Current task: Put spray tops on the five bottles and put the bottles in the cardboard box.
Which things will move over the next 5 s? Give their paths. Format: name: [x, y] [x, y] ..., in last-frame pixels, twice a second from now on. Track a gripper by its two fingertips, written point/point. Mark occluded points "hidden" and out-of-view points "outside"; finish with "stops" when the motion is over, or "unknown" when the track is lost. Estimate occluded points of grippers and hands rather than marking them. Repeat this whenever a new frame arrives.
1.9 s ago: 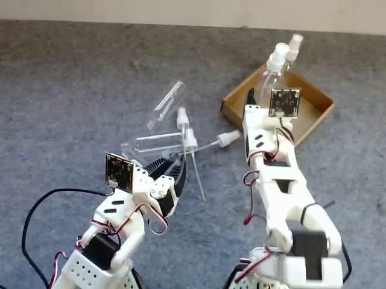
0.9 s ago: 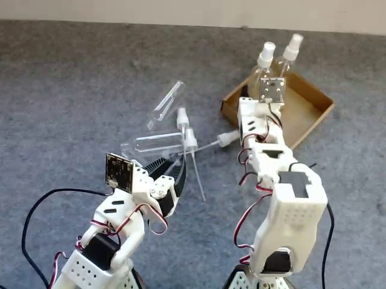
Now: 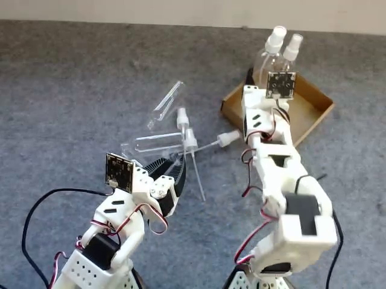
clear bottle with spray top: [268, 66] [276, 75] [252, 103] [206, 137] [192, 153] [192, 154] [194, 153] [195, 154] [196, 155] [201, 155] [223, 147]
left gripper: [176, 155]/[183, 154] [172, 153]/[180, 152] [154, 145]/[163, 142] [129, 125]/[139, 122] [124, 120]/[134, 118] [136, 125]/[150, 122] [151, 132]/[169, 127] [156, 134]/[175, 129] [158, 135]/[177, 131] [159, 137]/[177, 132] [153, 139]/[170, 135]
right gripper: [251, 68]/[281, 70] [254, 74]/[289, 79] [228, 100]/[265, 104] [188, 140]/[223, 134] [172, 157]/[208, 148] [171, 160]/[208, 149] [172, 161]/[210, 149] [173, 162]/[210, 150] [173, 162]/[210, 150] [178, 160]/[215, 149] [199, 148]/[237, 141]

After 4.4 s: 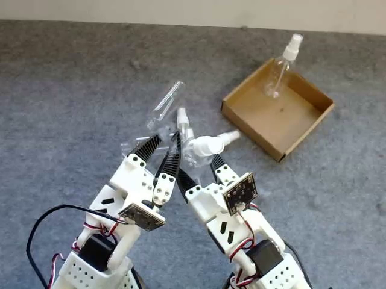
clear bottle with spray top: [197, 157] [218, 148] [239, 140] [261, 132] [262, 107] [260, 86] stops
left gripper: [160, 136]/[179, 132] [154, 138]/[171, 135] [149, 141]/[164, 138] [144, 143]/[157, 141] [144, 147]/[157, 144] stops
right gripper: [174, 163]/[210, 151] [195, 150]/[232, 142] [216, 138]/[254, 134] [237, 126]/[276, 126] [241, 104]/[276, 105] [242, 84]/[272, 87] [243, 84]/[272, 86] stops

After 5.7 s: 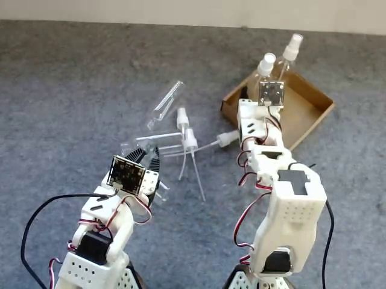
clear bottle with spray top: [259, 85] [256, 83] [257, 82] [266, 81] [261, 82] [257, 83] stops
right gripper: [244, 87]/[271, 88] [242, 84]/[269, 86] [243, 82]/[270, 85] [244, 82]/[271, 84] [242, 83]/[270, 82] [240, 84]/[269, 80] [239, 85]/[270, 79] [239, 85]/[271, 79] [240, 84]/[278, 78] [241, 81]/[283, 74] [243, 83]/[287, 76]

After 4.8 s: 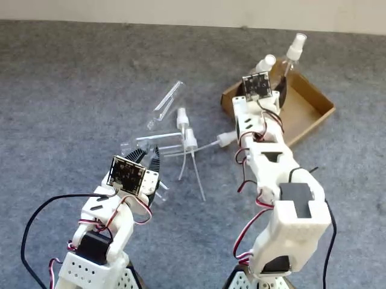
left gripper: [144, 149]/[157, 146] [144, 149]/[157, 146] [144, 149]/[157, 146] [114, 138]/[125, 136] [76, 147]/[88, 144] [48, 173]/[60, 169] [25, 194]/[37, 188] [31, 189]/[44, 184] stops
right gripper: [241, 83]/[284, 76] [246, 83]/[292, 77] [250, 100]/[299, 94] [240, 130]/[286, 122] [205, 149]/[243, 137] [159, 162]/[192, 144] [122, 171]/[151, 150] [122, 170]/[150, 149] [121, 176]/[149, 155] stops

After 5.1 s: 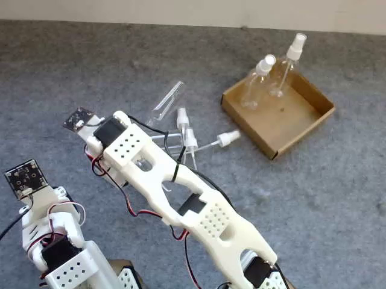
clear bottle without top: [146, 177] [146, 177] [146, 177] [149, 177] [151, 178] [151, 178] [151, 178] [151, 178] [151, 177] [151, 165] [174, 154]
right gripper: [125, 179]/[152, 158] [131, 188]/[155, 166] [128, 184]/[151, 164] [129, 180]/[148, 162] [130, 179]/[148, 163] [131, 181]/[149, 164] [136, 189]/[154, 170] [137, 189]/[155, 170] [136, 188]/[154, 169] [137, 171]/[157, 154] [159, 154]/[186, 138]

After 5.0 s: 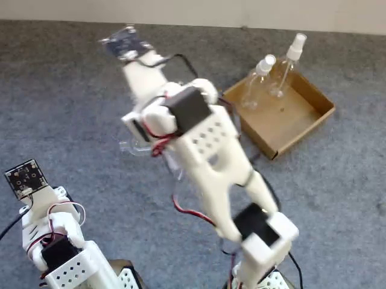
clear bottle without top: [171, 154] [220, 161] [250, 168] [259, 172] [258, 175] stops
clear bottle without top: [152, 144] [152, 144] [152, 144] [152, 144] [152, 144] [152, 144] [152, 144] [152, 144] [152, 144] [150, 143] [143, 140]
left gripper: [33, 189]/[46, 184] [39, 187]/[51, 182] [47, 183]/[60, 179] [66, 176]/[79, 175] [81, 167]/[94, 170] [112, 147]/[125, 151] [137, 125]/[150, 129] [158, 111]/[171, 116] [168, 116]/[182, 120] [176, 122]/[191, 127] [180, 121]/[187, 124]
right gripper: [156, 154]/[182, 137] [203, 160]/[234, 150] [231, 163]/[266, 159] [241, 161]/[275, 161] [242, 162]/[275, 164] stops

